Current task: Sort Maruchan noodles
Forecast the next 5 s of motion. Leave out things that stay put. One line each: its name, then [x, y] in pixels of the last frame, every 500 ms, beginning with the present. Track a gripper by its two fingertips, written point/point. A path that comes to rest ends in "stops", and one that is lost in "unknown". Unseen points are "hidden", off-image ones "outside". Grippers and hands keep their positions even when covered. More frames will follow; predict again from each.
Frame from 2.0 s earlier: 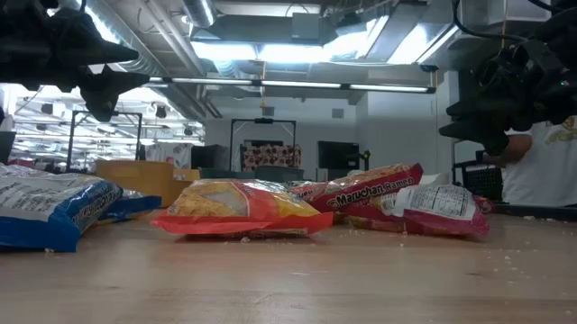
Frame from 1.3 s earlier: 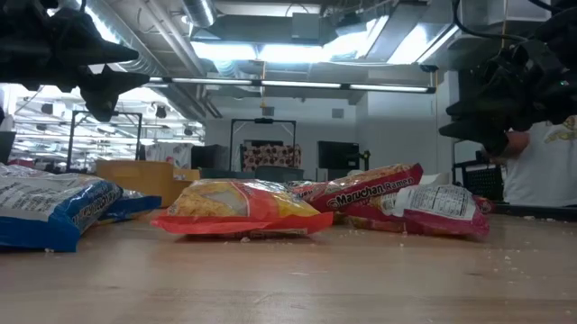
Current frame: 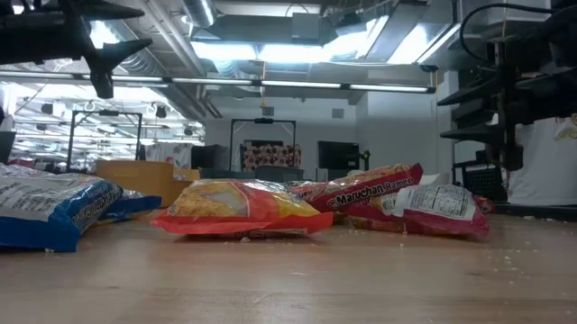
blue soy sauce ramen packet: [32, 211] [32, 211] [32, 211] [32, 211] [32, 211] [32, 211] [34, 212] [38, 214] [41, 216] stops
blue and white ramen packet: [101, 202] [101, 202] [101, 202] [101, 202] [101, 202] [101, 202] [100, 201] [98, 200] [102, 196] [137, 157] [183, 118]
robot's left gripper: [152, 38]/[145, 13] [144, 22]/outside [113, 43]/[110, 20] [63, 125]/[38, 110] [101, 149]/[86, 136] [64, 181]/[71, 178] [47, 199]/[60, 194] [64, 197]/[68, 195] [91, 176]/[91, 176] [151, 127]/[151, 127] [175, 96]/[175, 96]

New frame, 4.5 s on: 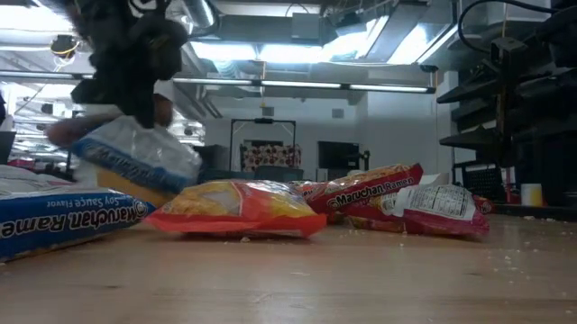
blue and white ramen packet: [137, 157] [183, 118] [170, 107] [160, 135] hidden hidden hidden hidden hidden hidden hidden
robot's left gripper: [151, 127]/[151, 127] [175, 96]/[175, 96] [159, 89]/[159, 89] [157, 118]/[157, 118] [160, 163]/[160, 163] [151, 166]/[160, 164] [194, 105]/[203, 91] [198, 61]/[203, 45] stops
robot's right gripper: [436, 107]/[440, 144] [436, 108]/[440, 144] [434, 115]/[440, 149] [434, 115]/[440, 150] [434, 115]/[440, 150] [433, 116]/[440, 148] [420, 92]/[425, 111] [435, 168]/[443, 163] [441, 192]/[463, 191] [460, 209]/[472, 211] [436, 187]/[436, 187]

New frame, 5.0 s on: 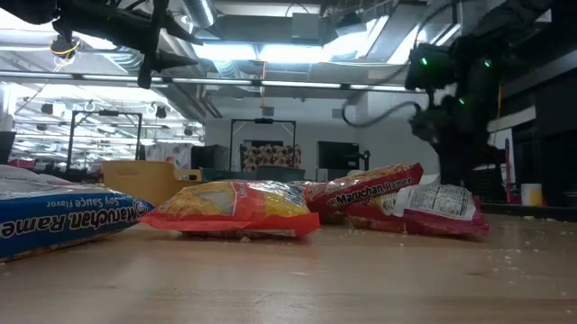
red ramen packet: hidden hidden hidden hidden hidden [341, 138] [298, 54] [286, 45] [277, 42] [270, 48] [266, 50]
robot's left gripper: [199, 62]/[203, 46] [199, 62]/[203, 46] [199, 61]/[204, 45] [199, 61]/[204, 45] [198, 66]/[203, 50] [199, 68]/[204, 51] [218, 32]/[218, 2] [238, 48]/[242, 21] [251, 51]/[256, 26] [252, 56]/[258, 31] [251, 60]/[257, 37]
robot's right gripper: [441, 191]/[441, 192] [412, 139]/[413, 141] [444, 180]/[435, 177] [447, 211]/[438, 210] [439, 210]/[439, 210] [374, 148]/[374, 148] [313, 67]/[313, 67] [303, 60]/[303, 60] [292, 58]/[292, 58] [284, 63]/[284, 63] [280, 61]/[280, 61]

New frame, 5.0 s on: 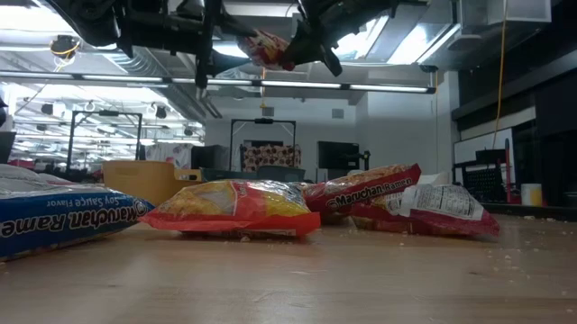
pink ramen packet with white label: [426, 212] [426, 212] [426, 212] [426, 212] [426, 212] [426, 212] [426, 212] [426, 212] [428, 212] [434, 213] [450, 214]
red ramen packet: [266, 50] [268, 58] [250, 91] [246, 131] [245, 158] [243, 171] hidden hidden hidden hidden hidden
robot's left gripper: [251, 61]/[257, 38] [251, 62]/[256, 48] [236, 94]/[242, 85] [236, 138]/[243, 129] [242, 167]/[249, 158] [244, 169]/[256, 153] [239, 138]/[250, 121] [244, 87]/[252, 65] stops
robot's right gripper: [280, 61]/[280, 61] [280, 61]/[282, 65] [281, 48]/[291, 62] [285, 40]/[294, 54] [285, 40]/[294, 54] [286, 40]/[293, 54] [295, 53]/[302, 66] [358, 141]/[362, 152] [358, 172]/[379, 200] [350, 190]/[372, 217] [359, 199]/[362, 204]

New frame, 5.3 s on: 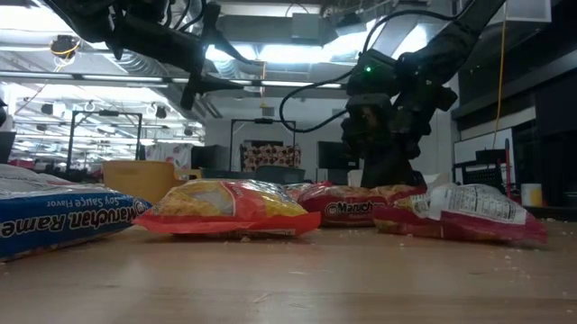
blue soy sauce ramen packet: [43, 217] [43, 217] [43, 217] [43, 217] [43, 217] [43, 217] [43, 217] [43, 217] [43, 217] [39, 217] [28, 217]
orange and yellow ramen packet: [229, 210] [229, 210] [229, 210] [229, 210] [229, 210] [229, 210] [229, 210] [229, 210] [229, 210] [214, 210] [182, 210]
dark red roast beef ramen packet: [355, 205] [354, 205] [353, 205] [352, 204] [351, 205] [350, 205] [349, 204] [349, 204] [349, 204] [337, 204] [319, 204]
robot's left gripper: [245, 86]/[252, 65] [245, 86]/[252, 64] [245, 86]/[252, 64] [245, 85]/[253, 64] [246, 85]/[253, 63] [246, 85]/[254, 62] [247, 84]/[254, 62] [248, 83]/[254, 60] [244, 84]/[249, 57] [232, 99]/[240, 71] [225, 133]/[238, 107]
robot's right gripper: [361, 198]/[362, 198] [343, 137]/[343, 137] [359, 135]/[360, 150] [355, 170]/[343, 180] [362, 203]/[351, 209] [361, 208]/[359, 210] [343, 174]/[343, 174] [354, 144]/[352, 148] [360, 172]/[373, 185] [334, 189]/[368, 221] [304, 186]/[332, 226]

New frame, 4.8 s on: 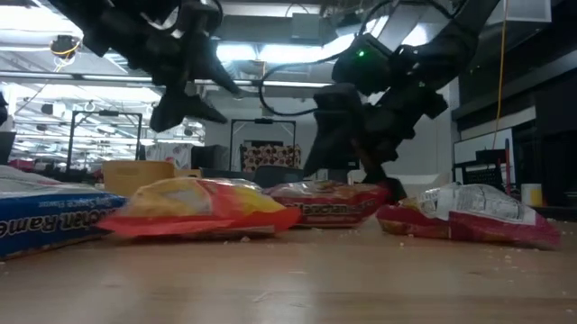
blue soy sauce ramen packet: [34, 217] [19, 217] [8, 215] [6, 215] [6, 215] [6, 215] [6, 215] [6, 215] [4, 215] stops
orange and yellow ramen packet: [199, 210] [156, 210] [138, 210] [140, 210] [140, 210] [140, 210] [140, 210] [138, 210] [130, 210] [121, 210] [115, 211]
dark red roast beef ramen packet: [325, 203] [309, 205] [288, 192] [271, 173] [270, 170] [273, 167] [278, 166] [282, 167] [277, 166] [276, 169] [277, 171]
robot's left gripper: [226, 122]/[238, 96] [226, 136]/[240, 113] [231, 126]/[242, 99] [229, 125]/[233, 98] [247, 129]/[241, 104] [247, 157]/[240, 134] [259, 152]/[248, 123] [268, 160]/[262, 134] [264, 143]/[250, 111] [263, 140]/[259, 130] [274, 138]/[274, 138]
robot's right gripper: [306, 179]/[339, 225] [314, 199]/[323, 214] [298, 172]/[298, 172] [279, 138]/[279, 138] [272, 127]/[272, 127] [272, 127]/[272, 127] [270, 125]/[270, 125] [266, 117]/[266, 117] [263, 113]/[263, 113] [258, 116]/[258, 116] [305, 128]/[305, 128]

